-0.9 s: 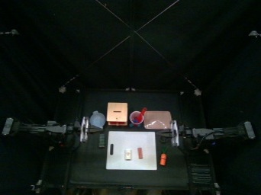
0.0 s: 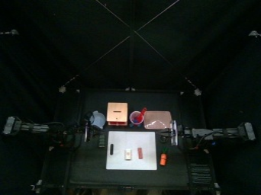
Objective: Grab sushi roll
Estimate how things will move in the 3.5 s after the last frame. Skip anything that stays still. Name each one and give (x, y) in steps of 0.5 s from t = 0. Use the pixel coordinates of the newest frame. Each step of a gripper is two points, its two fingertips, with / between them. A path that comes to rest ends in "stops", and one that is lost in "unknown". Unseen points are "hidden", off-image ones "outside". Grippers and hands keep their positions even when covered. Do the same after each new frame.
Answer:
left gripper: (104, 133)/(104, 131) (104, 136)/(104, 134) (102, 138)/(104, 135) (99, 138)/(104, 135) (96, 138)/(104, 135) (97, 140)/(106, 137) (97, 141)/(107, 140) (98, 142)/(105, 141)

